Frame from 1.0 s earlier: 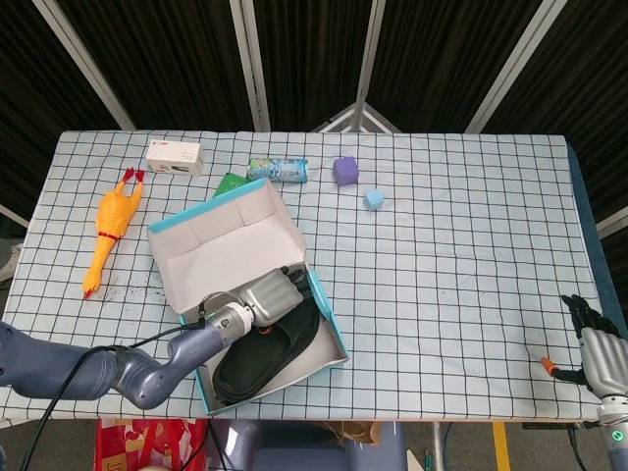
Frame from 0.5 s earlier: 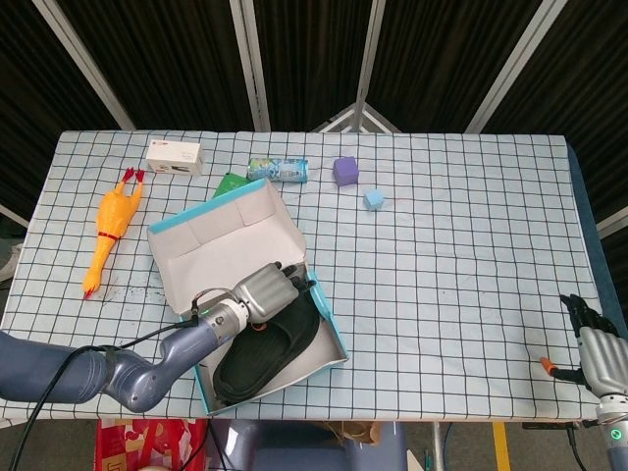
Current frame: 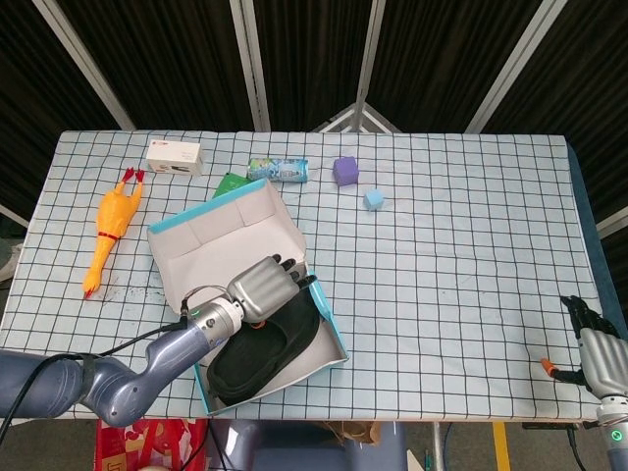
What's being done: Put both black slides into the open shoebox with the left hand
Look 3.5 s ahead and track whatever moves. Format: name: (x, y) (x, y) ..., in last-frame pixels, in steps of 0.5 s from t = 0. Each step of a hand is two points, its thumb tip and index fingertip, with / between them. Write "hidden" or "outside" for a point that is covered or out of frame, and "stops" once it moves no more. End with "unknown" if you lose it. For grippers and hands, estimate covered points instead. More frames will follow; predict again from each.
left robot hand: (263, 323)/(316, 278) (263, 349)/(303, 315) (253, 366)/(289, 337) (242, 371)/(278, 342) (237, 371)/(275, 337) (203, 357)/(245, 308) (120, 339)/(135, 278) (60, 331)/(49, 267)
right robot hand: (542, 359)/(560, 296) (541, 359)/(560, 296) (541, 360)/(560, 297) (541, 360)/(560, 297) (541, 361)/(559, 298) (541, 360)/(559, 296) (535, 359)/(552, 294) (530, 353)/(544, 288)

